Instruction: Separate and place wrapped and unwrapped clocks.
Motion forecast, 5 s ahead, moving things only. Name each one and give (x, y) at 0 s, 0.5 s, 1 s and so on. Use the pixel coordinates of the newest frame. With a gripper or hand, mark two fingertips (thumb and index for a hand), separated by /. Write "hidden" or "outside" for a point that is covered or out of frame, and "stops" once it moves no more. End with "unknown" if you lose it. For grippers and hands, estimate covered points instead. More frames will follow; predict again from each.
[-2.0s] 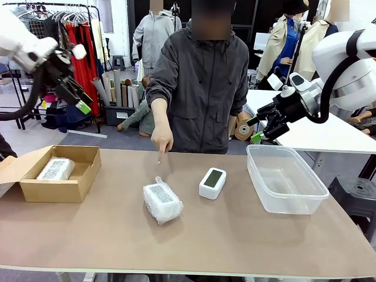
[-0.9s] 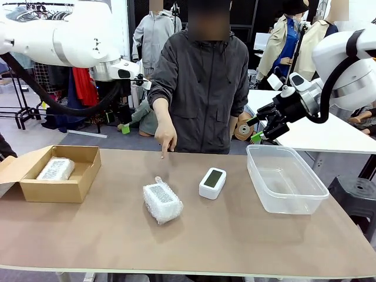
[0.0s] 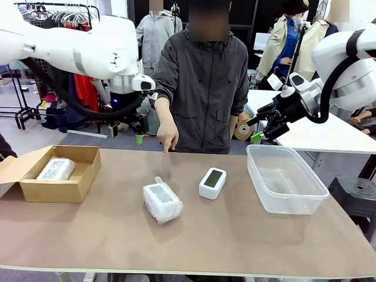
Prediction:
robot's left gripper: (140, 143)/(118, 136) (158, 156)/(132, 148) (165, 154)/(139, 146) (172, 155)/(146, 152) (175, 172)/(150, 175) (173, 187)/(149, 195) (169, 191)/(145, 201) (170, 192)/(146, 202) (175, 187)/(152, 198) (172, 188)/(151, 201) (172, 191)/(151, 204)

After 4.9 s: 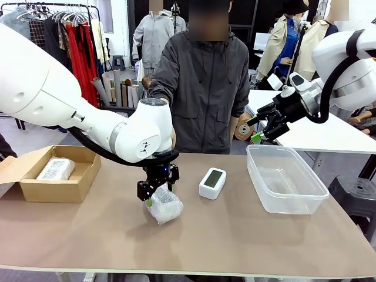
bubble-wrapped clock: (163, 202) (163, 202) (164, 204) (164, 204) (166, 202) (166, 171) (163, 136) (163, 113) (166, 106) stops
robot's left gripper: (171, 191)/(151, 203) (173, 195)/(153, 208) (173, 198)/(153, 210) (172, 201)/(154, 211) (174, 198)/(155, 208) (176, 170)/(155, 175) (174, 138)/(151, 138) (177, 116)/(154, 113) (179, 110)/(156, 108) stops

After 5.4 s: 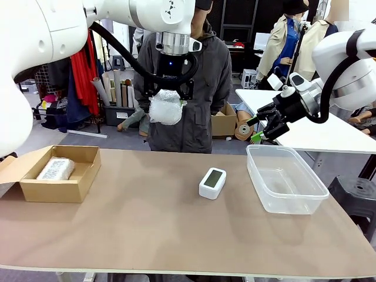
bubble-wrapped clock: (166, 107) (166, 107) (167, 107) (147, 87) (93, 88) (68, 100) (69, 105) (72, 107) (61, 131) (60, 147) (61, 151)
robot's left gripper: (179, 111)/(156, 108) (179, 111)/(156, 108) (181, 112)/(158, 109) (163, 92)/(138, 90) (112, 96)/(86, 89) (85, 106)/(58, 96) (86, 107)/(59, 104) (89, 111)/(61, 106) (73, 130)/(47, 127) (75, 148)/(52, 148) (74, 149)/(51, 150)

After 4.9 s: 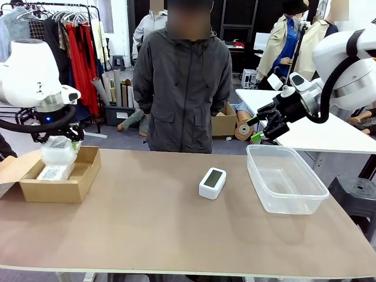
bubble-wrapped clock: (60, 150) (63, 153) (67, 157) (69, 162) (70, 166) (72, 168) (73, 167) (73, 166) stops
robot's left gripper: (74, 149)/(51, 150) (76, 151)/(53, 152) (78, 156)/(57, 157) (83, 160)/(63, 161) (84, 165)/(65, 167) (86, 167)/(66, 169) (86, 167)/(67, 169) (86, 165)/(63, 167) (87, 159)/(64, 161) (89, 151)/(67, 152) (89, 151)/(66, 150)

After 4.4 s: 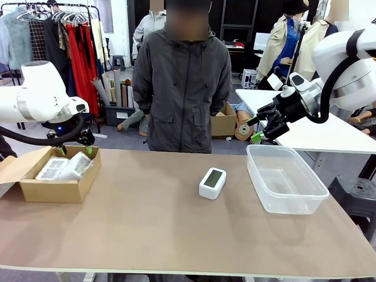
robot's left gripper: (89, 152)/(66, 153) (89, 151)/(66, 150) (89, 151)/(66, 151) (89, 151)/(66, 151) (89, 151)/(66, 151) (91, 150)/(68, 151) (109, 132)/(92, 137) (108, 108)/(103, 113) (105, 95)/(110, 93) (102, 99)/(111, 92) (97, 97)/(103, 87)

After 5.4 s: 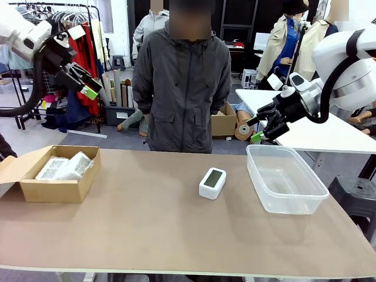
hand on the right: outside outside (212, 160)/(215, 167) (216, 158)/(220, 164) (238, 145)/(244, 148) (237, 143)/(243, 148) (219, 147)/(225, 157) (213, 147)/(217, 157) (212, 144)/(217, 153) (211, 141)/(216, 151) (211, 141)/(216, 151)

